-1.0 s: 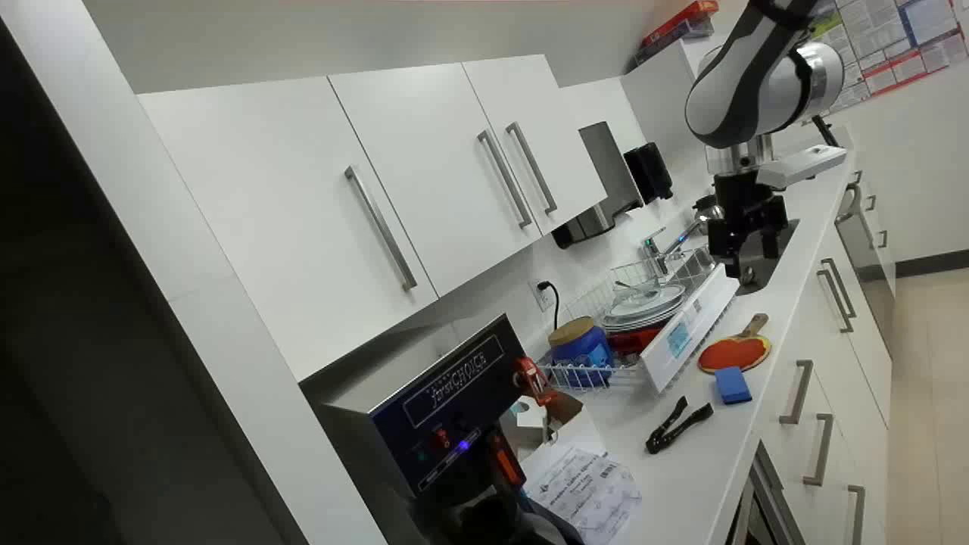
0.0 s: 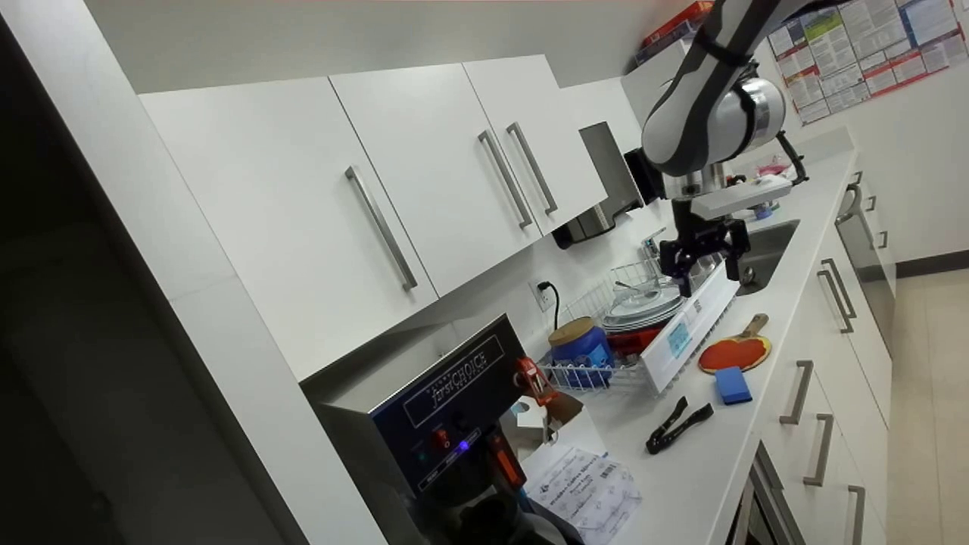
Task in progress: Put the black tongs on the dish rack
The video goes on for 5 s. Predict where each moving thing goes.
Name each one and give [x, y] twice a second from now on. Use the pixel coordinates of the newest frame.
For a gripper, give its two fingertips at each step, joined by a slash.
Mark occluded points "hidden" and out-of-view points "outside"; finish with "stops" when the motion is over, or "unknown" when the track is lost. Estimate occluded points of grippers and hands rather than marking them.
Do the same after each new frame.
black tongs: [675, 427] [675, 427] [675, 427] [675, 427] [675, 427] [675, 427] [673, 427] [671, 427] [660, 427] [633, 379] [629, 321]
gripper: [728, 280]/[686, 296] [700, 322]/[654, 334] [703, 365]/[659, 375] [699, 367]/[655, 377] [671, 382]/[629, 390] [676, 398]/[635, 405] [679, 412]/[639, 419] [673, 423]/[646, 427] [654, 424]/[650, 424] [626, 382]/[623, 383] [618, 317]/[615, 317]

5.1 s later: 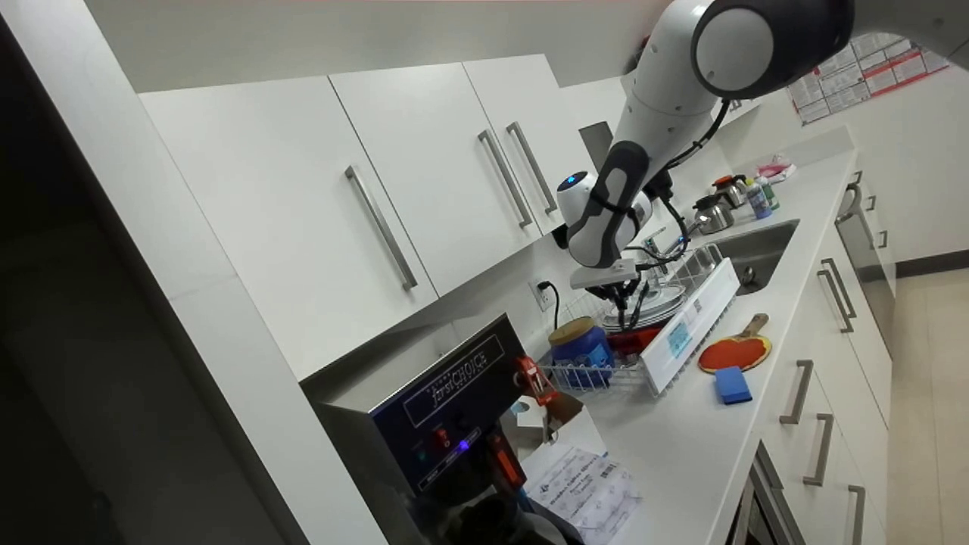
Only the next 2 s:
black tongs: [630, 306] [631, 309] [620, 335] [618, 369] [618, 369]
gripper: [623, 307]/[620, 308] [629, 303]/[626, 303] [617, 312]/[612, 311] [618, 313]/[594, 310] [617, 312]/[585, 308]

